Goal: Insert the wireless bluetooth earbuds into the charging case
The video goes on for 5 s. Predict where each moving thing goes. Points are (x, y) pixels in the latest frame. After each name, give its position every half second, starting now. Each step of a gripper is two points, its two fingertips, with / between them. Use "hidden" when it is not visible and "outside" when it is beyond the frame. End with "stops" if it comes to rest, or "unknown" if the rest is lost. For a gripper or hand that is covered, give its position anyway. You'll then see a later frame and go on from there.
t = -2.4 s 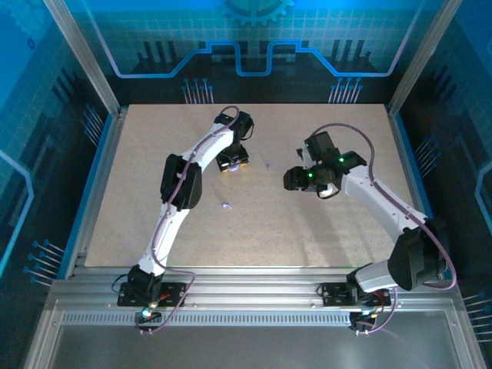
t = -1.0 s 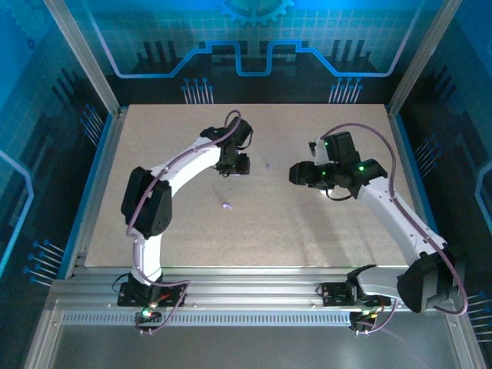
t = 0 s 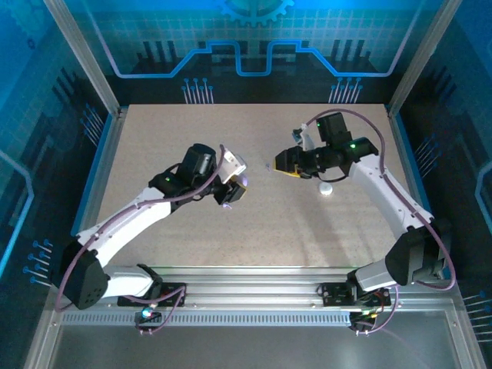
purple charging case: (241, 181) (245, 193) (246, 194) (246, 194) (246, 193) (246, 193) (244, 190) (244, 186) (246, 182) (249, 177) (253, 174)
robot's left gripper: (237, 179)/(244, 189) (241, 189)/(245, 202) (241, 188)/(246, 201) (241, 187)/(246, 200) (241, 187)/(246, 200) (240, 184)/(246, 201) (239, 179)/(249, 200) (222, 170)/(235, 187) (219, 176)/(231, 190) (215, 177)/(226, 189) (214, 181)/(224, 192)
robot's right gripper: (274, 168)/(283, 171) (258, 180)/(267, 183) (249, 190)/(258, 193) (244, 191)/(251, 193) (244, 192)/(248, 193) (243, 192)/(247, 192) (243, 189)/(246, 189) (247, 186)/(251, 185) (249, 184)/(252, 182) (253, 178)/(256, 175) (257, 175)/(259, 171)

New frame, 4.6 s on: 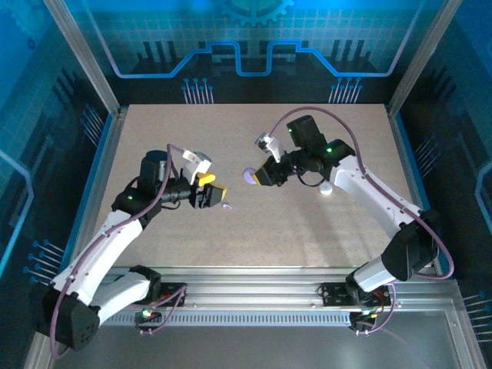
purple charging case: (250, 176) (253, 174) (255, 178) (251, 181) (240, 194) (229, 203) (225, 204) (224, 204) (224, 204) (225, 203) (227, 202)
robot's left gripper: (215, 178)/(226, 189) (215, 182)/(224, 193) (216, 187)/(221, 204) (217, 196)/(220, 215) (219, 198)/(221, 218) (220, 199)/(223, 218) (221, 198)/(224, 214) (223, 201)/(225, 215) (225, 203)/(227, 212) stops
robot's right gripper: (254, 178)/(256, 175) (258, 176)/(259, 172) (261, 178)/(262, 174) (257, 183)/(256, 178) (246, 196)/(245, 191) (235, 203)/(234, 198) (232, 209)/(230, 204) (231, 208)/(229, 203) (231, 208)/(229, 203) (231, 207)/(228, 199) (233, 192)/(232, 182)

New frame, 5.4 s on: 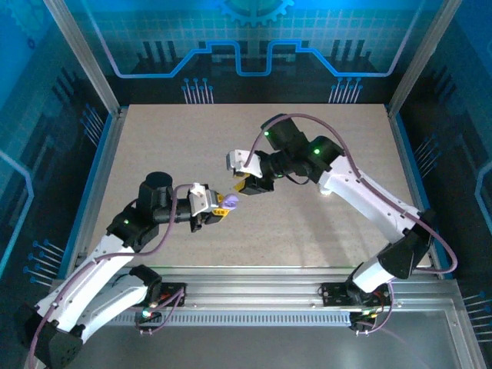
purple charging case: (228, 201) (230, 199) (230, 197) (229, 196) (228, 195) (202, 181) (180, 178) (177, 182) stops
robot's left gripper: (227, 203)/(229, 210) (229, 200)/(231, 206) (229, 200)/(231, 205) (229, 199)/(231, 205) (228, 198)/(230, 204) (200, 182)/(204, 186) (181, 182)/(186, 184) (179, 185)/(184, 187) stops
robot's right gripper: (236, 188)/(236, 179) (249, 208)/(248, 199) (243, 215)/(241, 205) (238, 209)/(236, 199) (236, 202)/(235, 192) (241, 193)/(244, 182) (230, 195)/(237, 188) (222, 201)/(229, 195) (221, 203)/(227, 197) (220, 207)/(226, 200) (222, 209)/(228, 202)

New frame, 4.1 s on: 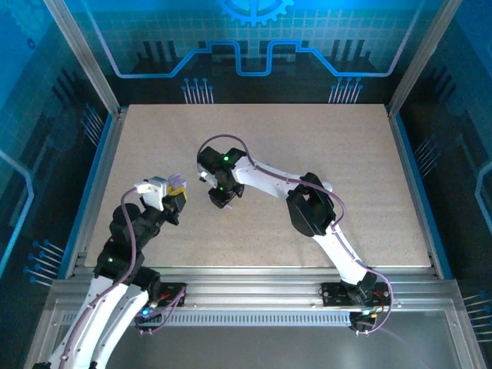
purple charging case: (177, 182) (177, 182) (177, 182) (177, 182) (182, 182) (188, 182) (197, 180) (210, 178) (223, 176) (224, 174) (222, 172)
first purple earbud: (227, 205) (227, 205) (227, 205) (227, 205) hidden hidden hidden hidden (225, 168) (223, 169) (220, 169)
robot's left gripper: (178, 186)/(183, 187) (178, 186)/(183, 187) (178, 186)/(183, 187) (178, 186)/(183, 187) (178, 186)/(183, 187) (184, 185)/(189, 187) (200, 182)/(204, 184) (219, 179)/(222, 182) (227, 179)/(230, 183) (226, 176)/(229, 181) (224, 174)/(227, 179)
robot's right gripper: (221, 204)/(227, 198) (221, 208)/(227, 201) (222, 209)/(228, 203) (224, 208)/(228, 203) (224, 207)/(227, 204) (227, 193)/(230, 190) (233, 172)/(237, 170) (228, 165)/(232, 163) (225, 167)/(228, 165) stops

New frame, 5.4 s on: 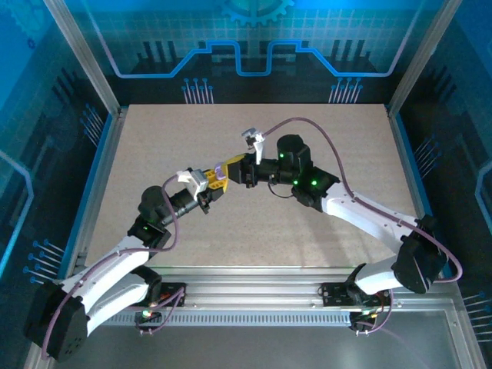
robot's right gripper: (223, 167)/(225, 165) (221, 169)/(223, 167) (220, 170)/(222, 168) (218, 172)/(221, 170) (217, 172)/(221, 169) (217, 173)/(221, 169) (223, 173)/(228, 169) (241, 157)/(247, 154) (245, 157)/(252, 155) (255, 160)/(262, 159) (266, 164)/(272, 163)

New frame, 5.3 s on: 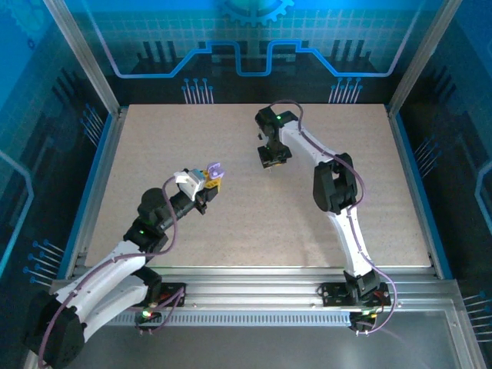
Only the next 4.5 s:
purple charging case: (215, 171) (215, 171) (215, 171) (215, 171) (216, 172) (220, 173) (228, 171) (235, 168) (241, 164) (242, 164)
first purple earbud: (214, 173) (214, 173) (214, 173) (214, 174) (214, 174) (219, 175) (226, 174) (234, 170) (240, 167) (241, 166)
robot's left gripper: (215, 174)/(219, 178) (215, 175)/(219, 179) (215, 175)/(219, 179) (215, 176)/(220, 180) (216, 176)/(220, 180) (218, 177)/(222, 180) (229, 180)/(233, 183) (237, 172)/(241, 175) (242, 168)/(245, 171) (243, 167)/(246, 170)
robot's right gripper: (268, 167)/(275, 165) (268, 168)/(274, 167) (266, 170)/(272, 168) (265, 168)/(271, 167) (267, 168)/(271, 167) (270, 166)/(273, 166) (265, 155)/(268, 154) (262, 147)/(266, 147) (252, 154)/(256, 154) (247, 157)/(250, 157)

